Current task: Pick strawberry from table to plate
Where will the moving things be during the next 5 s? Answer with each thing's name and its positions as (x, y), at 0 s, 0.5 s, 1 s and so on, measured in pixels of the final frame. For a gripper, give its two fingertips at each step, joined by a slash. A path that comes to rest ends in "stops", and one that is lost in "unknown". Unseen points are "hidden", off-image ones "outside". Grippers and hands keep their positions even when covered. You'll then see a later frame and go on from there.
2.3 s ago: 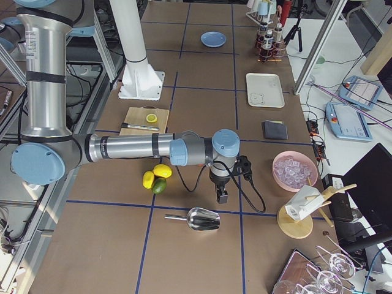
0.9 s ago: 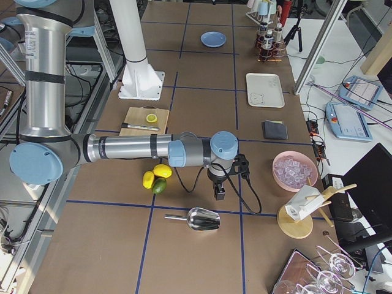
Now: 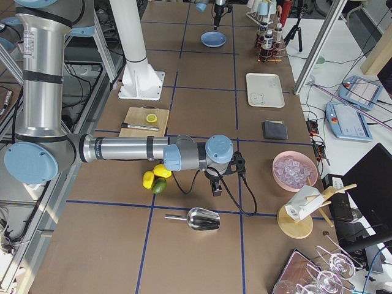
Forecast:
blue plate: (213, 39) (213, 40) (214, 40) (213, 43) (212, 59) (210, 74) (208, 82) (206, 86) stops
robot's left gripper: (217, 29)/(214, 32) (216, 33)/(214, 35) (216, 36)/(214, 37) (216, 38)/(216, 38) (218, 44)/(218, 44) (208, 67)/(208, 67) (204, 78)/(204, 78) (204, 80)/(204, 80) (204, 77)/(205, 79) stops
robot's right gripper: (210, 171)/(214, 191) (209, 169)/(213, 190) (210, 169)/(214, 189) (210, 169)/(214, 189) (209, 165)/(214, 185) (209, 160)/(214, 180) (208, 158)/(214, 178) (208, 157)/(213, 176) (209, 147)/(213, 165) (202, 149)/(202, 164) (199, 155)/(199, 169)

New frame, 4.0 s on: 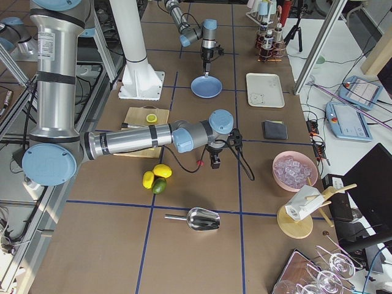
robot's left gripper: (204, 77)/(205, 79) (205, 74)/(206, 77) (205, 74)/(206, 77) (205, 74)/(206, 77) (205, 74)/(206, 77) (205, 74)/(206, 76) (204, 72)/(205, 75) (204, 70)/(205, 72) (204, 67)/(205, 69) stops
robot's right gripper: (209, 147)/(213, 165) (202, 149)/(202, 164) (199, 155)/(199, 169) (199, 156)/(200, 169) (201, 158)/(201, 168) (201, 157)/(201, 162) (204, 118)/(204, 123) (195, 83)/(195, 87) (201, 79)/(200, 83) (206, 84)/(206, 88) (208, 86)/(207, 90)

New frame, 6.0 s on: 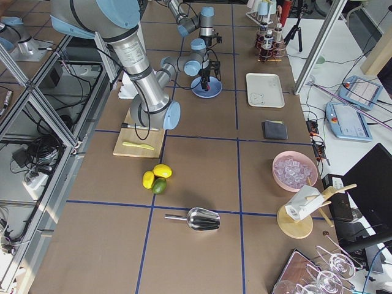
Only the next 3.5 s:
robot's left gripper: (204, 66)/(205, 68) (205, 61)/(205, 63) (209, 42)/(208, 45) (215, 16)/(211, 21) (216, 1)/(212, 6) outside/(210, 4) stops
robot's right gripper: (208, 84)/(206, 92) (208, 81)/(206, 93) (208, 110)/(209, 124) (208, 150)/(212, 167) (204, 180)/(211, 200) (208, 179)/(215, 200) stops

